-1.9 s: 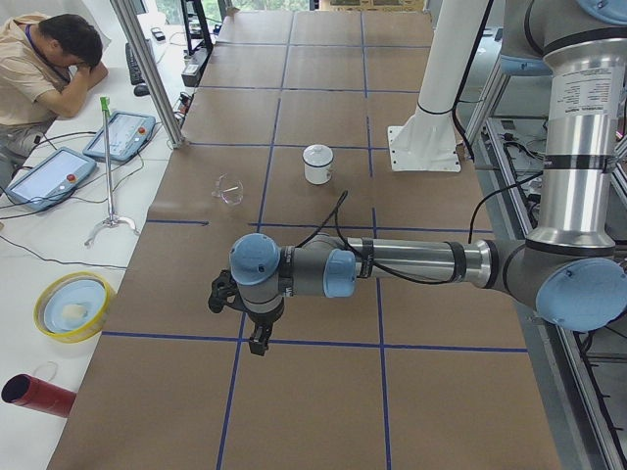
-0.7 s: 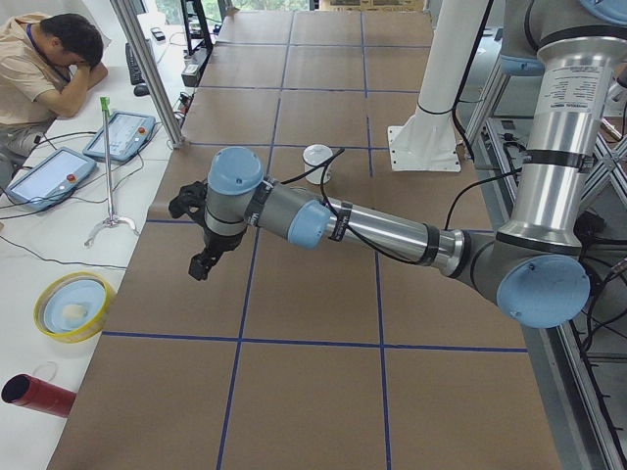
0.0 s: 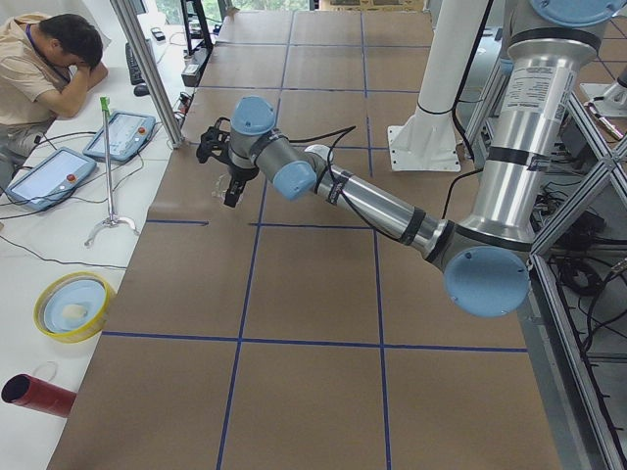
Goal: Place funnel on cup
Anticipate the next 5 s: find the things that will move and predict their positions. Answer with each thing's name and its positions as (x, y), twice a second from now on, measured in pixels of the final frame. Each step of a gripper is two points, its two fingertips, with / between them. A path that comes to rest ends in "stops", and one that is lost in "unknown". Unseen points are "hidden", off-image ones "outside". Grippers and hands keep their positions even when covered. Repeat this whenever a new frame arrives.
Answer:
robot's left gripper: (236, 201)/(248, 175) (282, 161)/(283, 138) (311, 145)/(308, 127) (319, 151)/(315, 134) (318, 154)/(315, 137) (319, 157)/(315, 141) (319, 158)/(316, 142) stops

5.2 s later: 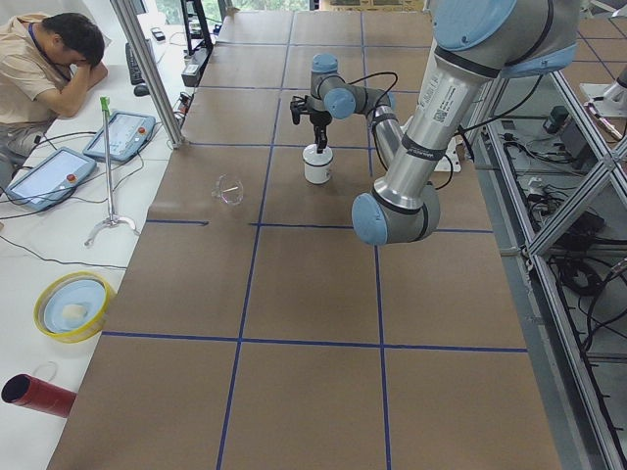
white round lid: (317, 154) (316, 151) (314, 157) (313, 172) (311, 186) (313, 193) (316, 199) (318, 206) stops
robot's left gripper: (320, 154)/(318, 146) (320, 152)/(318, 146) (310, 138)/(309, 131) (318, 154)/(319, 146) (312, 184)/(312, 177) (317, 198)/(317, 191) (319, 203)/(320, 196) (320, 204)/(321, 197) (318, 200)/(319, 183) (291, 169)/(283, 147) (260, 173)/(244, 152)

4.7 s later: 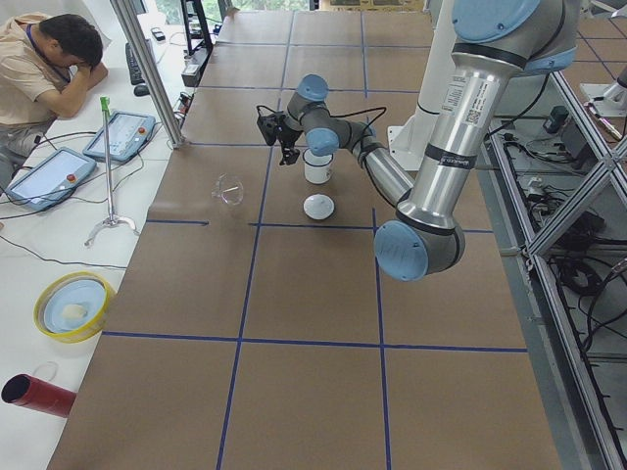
clear funnel: (228, 190) (228, 190) (228, 190) (227, 189) (225, 188) (225, 176) (239, 152) (268, 134) (297, 117) (316, 120) (318, 138)
robot's left gripper: (280, 165)/(269, 143) (251, 178)/(235, 159) (239, 188)/(223, 169) (227, 189)/(211, 171) (218, 182)/(212, 176) (214, 167)/(213, 166) (229, 124)/(229, 123) (257, 92)/(256, 91) (290, 89)/(289, 89) (308, 115)/(307, 114) (311, 131)/(310, 130)

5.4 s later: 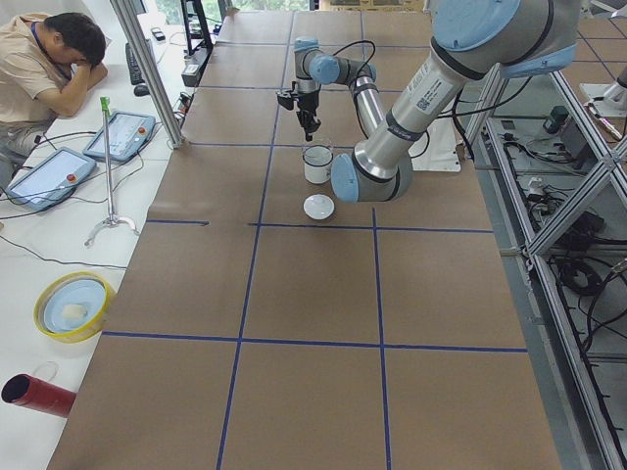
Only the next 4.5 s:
robot's left gripper: (310, 143)/(309, 142) (311, 146)/(310, 145) (313, 147)/(309, 144) (316, 143)/(306, 132) (292, 141)/(290, 124) (243, 188)/(253, 167) (241, 286)/(253, 254) (282, 338)/(289, 302) (285, 348)/(292, 312) (280, 334)/(288, 299)

